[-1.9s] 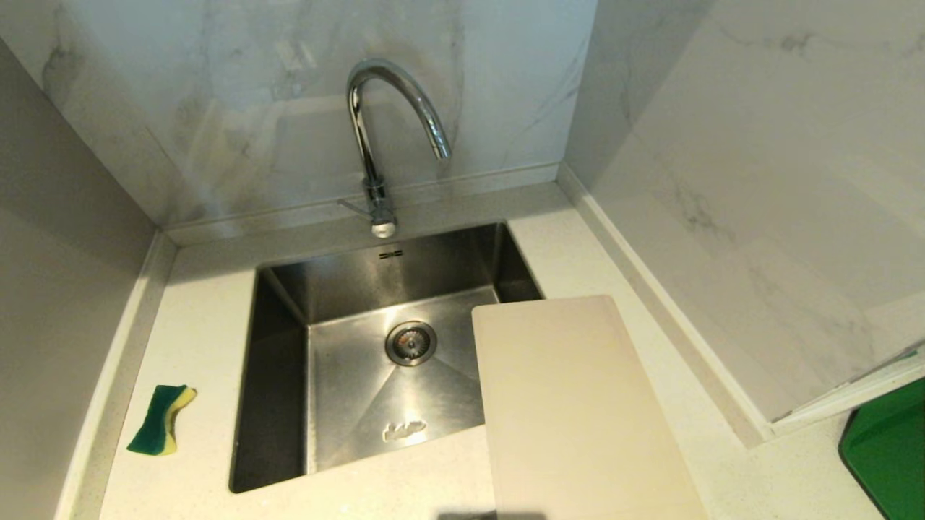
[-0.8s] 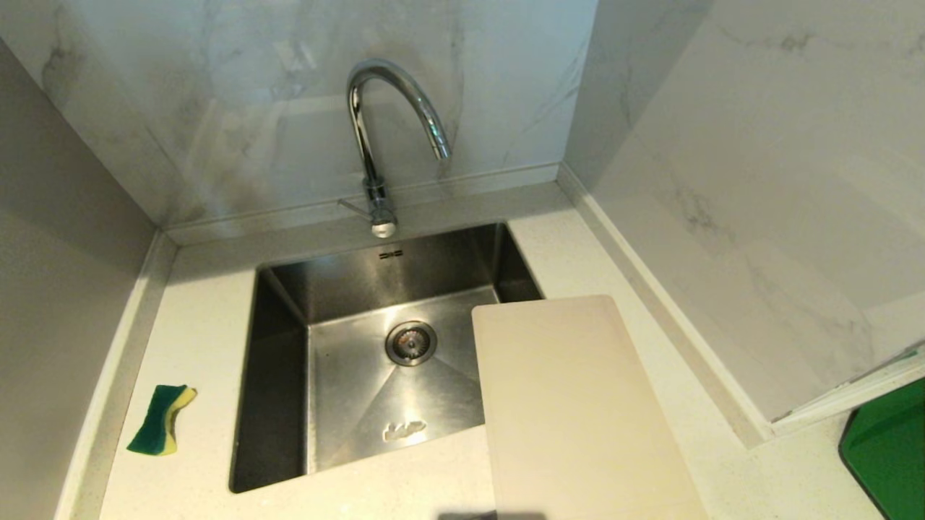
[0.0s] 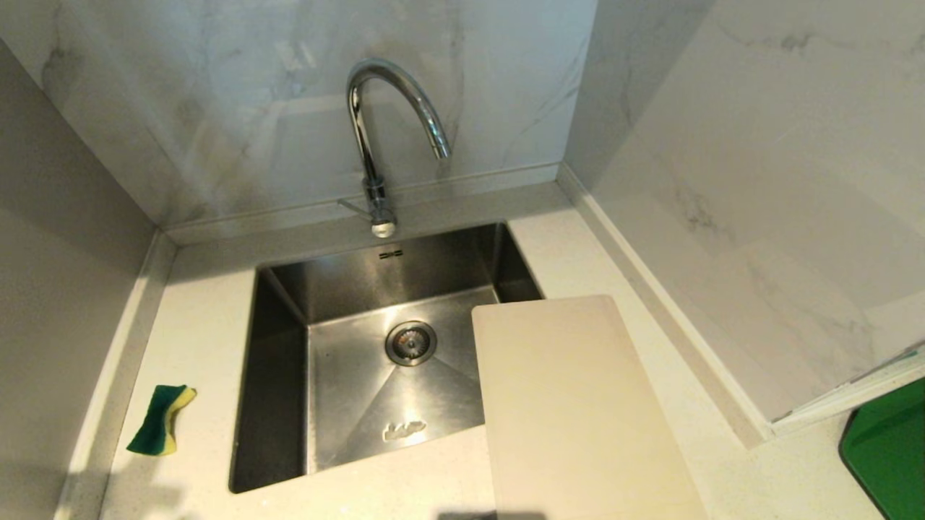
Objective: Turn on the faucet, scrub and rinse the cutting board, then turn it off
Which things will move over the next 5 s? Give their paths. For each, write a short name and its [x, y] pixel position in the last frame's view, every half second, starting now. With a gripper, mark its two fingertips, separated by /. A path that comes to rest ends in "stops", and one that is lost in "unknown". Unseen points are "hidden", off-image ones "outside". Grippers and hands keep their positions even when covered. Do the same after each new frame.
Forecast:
robot's left gripper: outside outside outside [99, 91]/[101, 91] [216, 108]/[218, 108] [287, 149]/[289, 148] [289, 184]/[326, 171] [299, 199]/[343, 170] [314, 213]/[357, 174] [315, 231]/[360, 191] [325, 234]/[368, 193]

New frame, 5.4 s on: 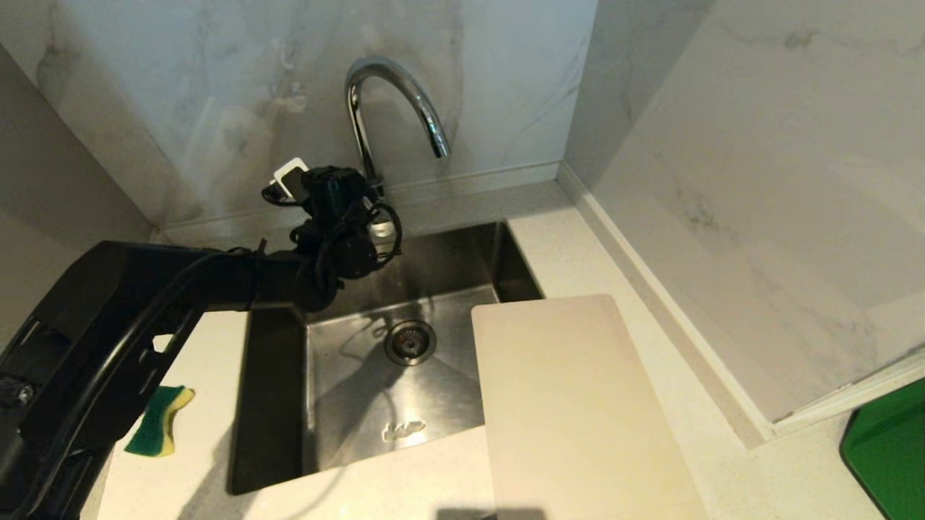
robot's left gripper: [311, 220]/[359, 184] [314, 231]/[361, 198] [294, 233]/[341, 200] [297, 235]/[344, 203] [298, 241]/[347, 209] [299, 254]/[346, 219] [296, 251]/[342, 215] [289, 217]/[339, 178] [253, 176]/[312, 133] [176, 138]/[242, 102] [143, 151]/[148, 148]

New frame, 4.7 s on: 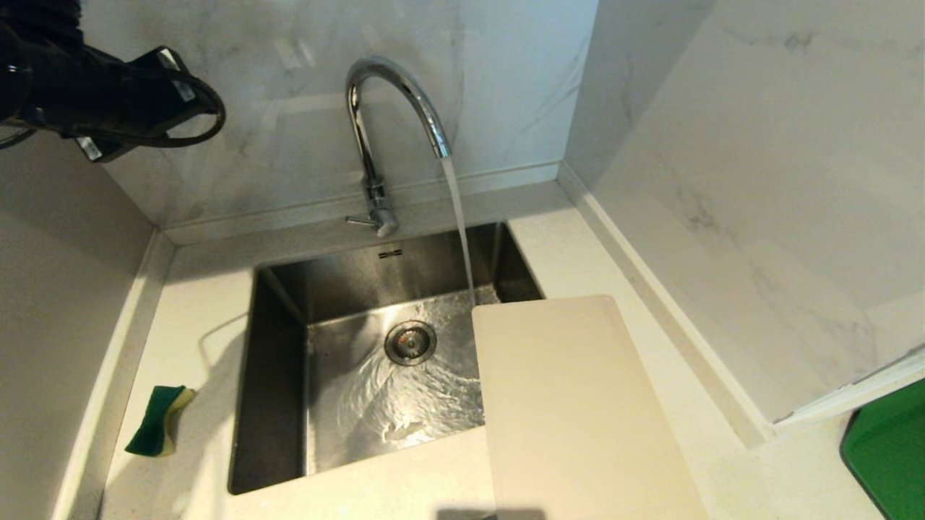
green and yellow sponge: [160, 420] [160, 420] [160, 420] [160, 420] [160, 420] [160, 420] [160, 420] [160, 420] [160, 420] [158, 412] [138, 381]
robot's left gripper: [163, 137]/[209, 113] [110, 184]/[112, 183] [83, 300]/[85, 300] [127, 373]/[128, 372] [137, 394]/[177, 384] [127, 412]/[194, 396] [123, 415]/[196, 396] [126, 425]/[199, 403] [147, 422]/[182, 410] [169, 405]/[172, 404] [146, 376]/[149, 375]

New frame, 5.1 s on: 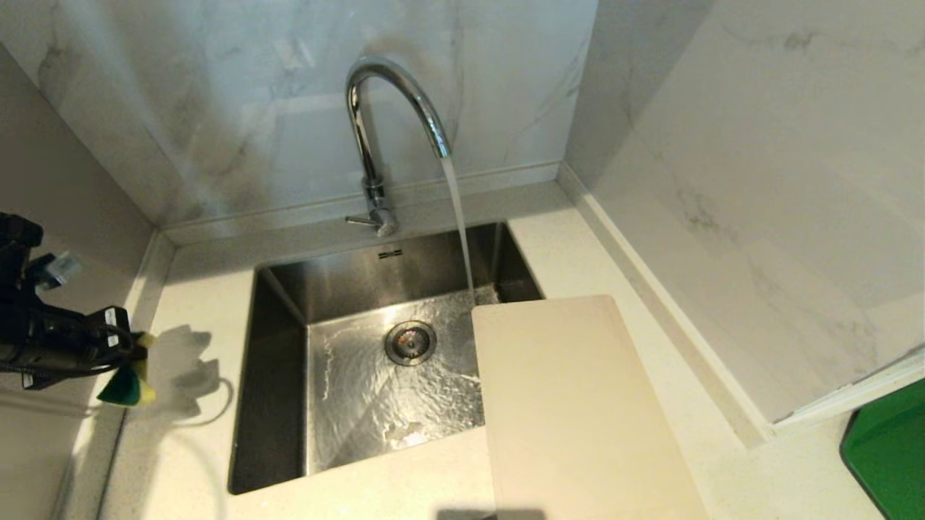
green and yellow sponge: [130, 370] [106, 329] [79, 308] [60, 305] [49, 318] [37, 338] [9, 441] hidden hidden hidden hidden
robot's left gripper: [138, 359]/[140, 358] [113, 316]/[115, 315] [88, 295]/[91, 295] [70, 287]/[72, 286] [67, 285]/[70, 284] [46, 320]/[49, 319] [10, 420]/[13, 420] outside outside outside outside

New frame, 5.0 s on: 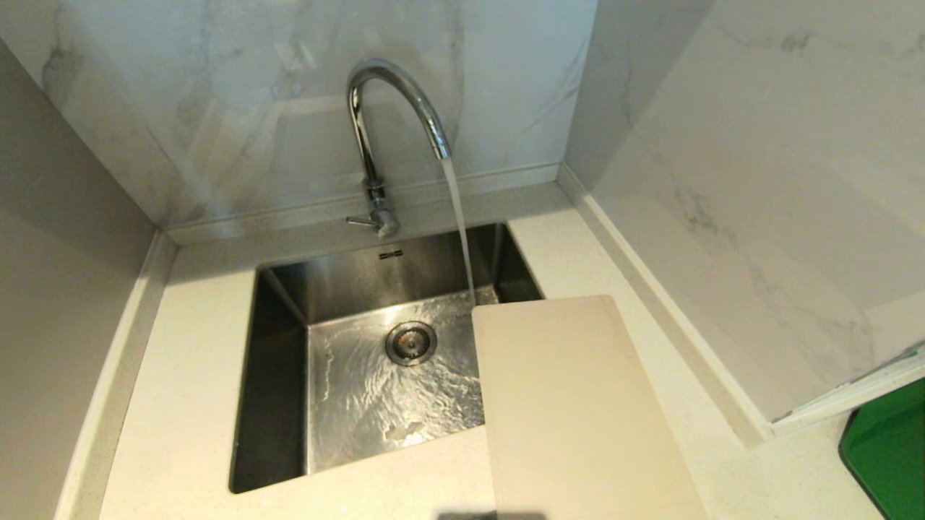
robot's right gripper: outside outside outside outside outside outside outside [902, 300]/[903, 300] [752, 435]/[753, 434] [724, 498]/[725, 497] outside

